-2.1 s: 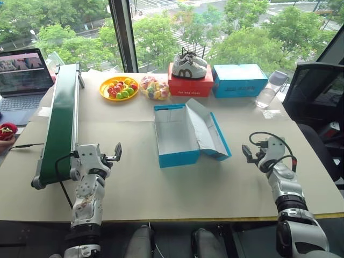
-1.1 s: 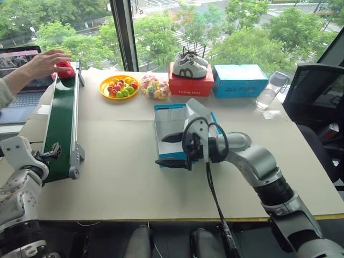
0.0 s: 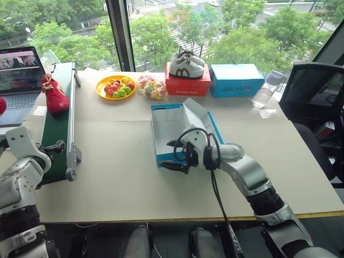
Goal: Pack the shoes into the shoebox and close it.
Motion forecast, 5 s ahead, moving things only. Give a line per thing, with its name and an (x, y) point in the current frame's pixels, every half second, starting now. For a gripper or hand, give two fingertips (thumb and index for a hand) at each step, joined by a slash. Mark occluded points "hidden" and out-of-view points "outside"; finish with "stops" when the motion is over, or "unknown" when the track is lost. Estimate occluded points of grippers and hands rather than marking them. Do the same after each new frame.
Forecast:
red shoe: (55, 96) (53, 113) (52, 127) (52, 134) (51, 115) (80, 83) (131, 92) (162, 99) (166, 102) (172, 122) (173, 135)
left gripper: (33, 143)/(61, 141) (33, 142)/(61, 140) (34, 139)/(58, 138) (36, 137)/(53, 138) (40, 123)/(53, 122) (74, 96)/(83, 93) (123, 103)/(132, 102) (152, 109)/(161, 108) (156, 110)/(167, 110) (154, 111)/(166, 112) (143, 116)/(153, 118)
right gripper: (159, 163)/(166, 144) (161, 164)/(169, 145) (163, 164)/(171, 145) (164, 162)/(173, 143) (166, 157)/(176, 140) (164, 110)/(178, 106) (167, 101)/(175, 98) (169, 97)/(173, 94) (174, 94)/(177, 92) (193, 91)/(195, 88) (198, 99)/(200, 95)

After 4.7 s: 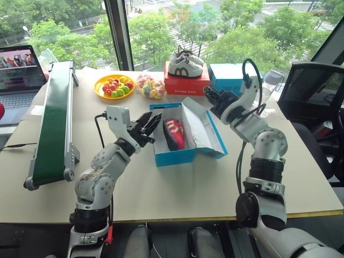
red shoe: (0, 111) (1, 100) (50, 73) (60, 77) (57, 95) (54, 111) (53, 130) (96, 107) (152, 113) (161, 115) (161, 116)
left gripper: (152, 112)/(162, 113) (137, 118)/(148, 121) (88, 125)/(101, 125) (67, 133)/(86, 132) (53, 136)/(76, 136) (52, 138)/(75, 138) (50, 142)/(70, 143) (96, 117)/(110, 115) (151, 125)/(163, 123) (158, 127)/(171, 127) (159, 128)/(172, 127)
right gripper: (204, 90)/(206, 87) (194, 104)/(197, 101) (171, 134)/(176, 129) (162, 161)/(171, 145) (161, 163)/(171, 146) (162, 165)/(172, 148) (162, 166)/(172, 148) (168, 147)/(178, 129) (177, 110)/(181, 89) (176, 112)/(181, 94) (176, 116)/(178, 105)
human hand: outside (6, 105)/(4, 95) (55, 76)/(57, 65) outside outside outside outside outside outside outside outside

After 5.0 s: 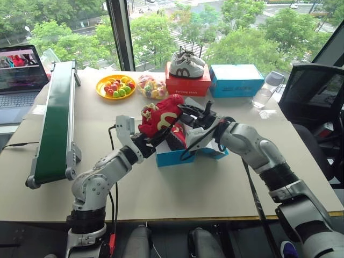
red shoe: (161, 116) (162, 119) (165, 111) (171, 102) (171, 117) (165, 129) (161, 133) stops
left gripper: (159, 128)/(172, 127) (158, 126)/(173, 130) (147, 125)/(165, 130) (138, 129)/(154, 134) (139, 134)/(155, 145) (139, 139)/(155, 150) stops
right gripper: (176, 116)/(178, 105) (176, 119)/(178, 111) (178, 115)/(180, 110) (179, 114)/(182, 109) (179, 126)/(182, 120) (172, 135)/(174, 129) (167, 140)/(169, 135) (168, 142)/(172, 135) (162, 138)/(169, 128) (158, 122)/(163, 117) (158, 127)/(161, 125)

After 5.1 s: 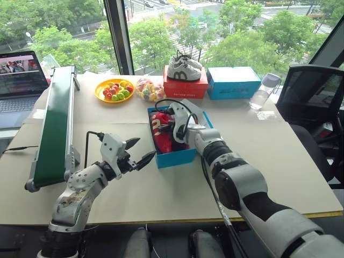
red shoe: (176, 137) (177, 137) (176, 137) (175, 137) (175, 138) (176, 138) (167, 138) (163, 138) (155, 137) (151, 135) (154, 133)
red shoe: (162, 132) (163, 132) (162, 132) (161, 133) (161, 134) (162, 134) (153, 134) (149, 135) (139, 134) (134, 133) (137, 131)
blue shoebox with hinged lid: (184, 135) (185, 135) (184, 135) (183, 136) (183, 136) (183, 137) (173, 137) (170, 137) (161, 136) (156, 133) (159, 127)
left gripper: (140, 138)/(156, 151) (141, 141)/(157, 154) (139, 139)/(154, 152) (140, 136)/(155, 149) (139, 135)/(154, 148) (139, 133)/(153, 147) (137, 133)/(152, 145) (135, 133)/(150, 145) stops
right gripper: (159, 130)/(161, 127) (164, 103)/(167, 100) (216, 176)/(219, 175) (213, 174)/(217, 171) (214, 167)/(217, 165) (216, 160)/(218, 158) (207, 160)/(210, 158) (199, 162)/(202, 161) (190, 154)/(193, 153) (182, 144)/(185, 143) (184, 134)/(187, 132)

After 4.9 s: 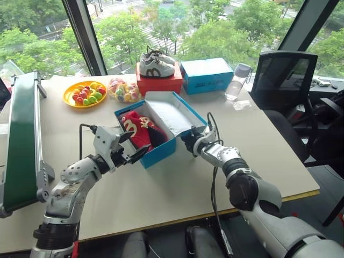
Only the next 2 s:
blue shoebox with hinged lid: (159, 129) (160, 120) (154, 123) (149, 132) (150, 132)
left gripper: (134, 132)/(150, 145) (134, 132)/(150, 145) (99, 147)/(119, 155) (104, 144)/(123, 153) (113, 144)/(132, 154)
right gripper: (181, 138)/(184, 136) (194, 117)/(197, 115) (176, 115)/(179, 112) (141, 133)/(144, 131) (137, 131)/(140, 129)

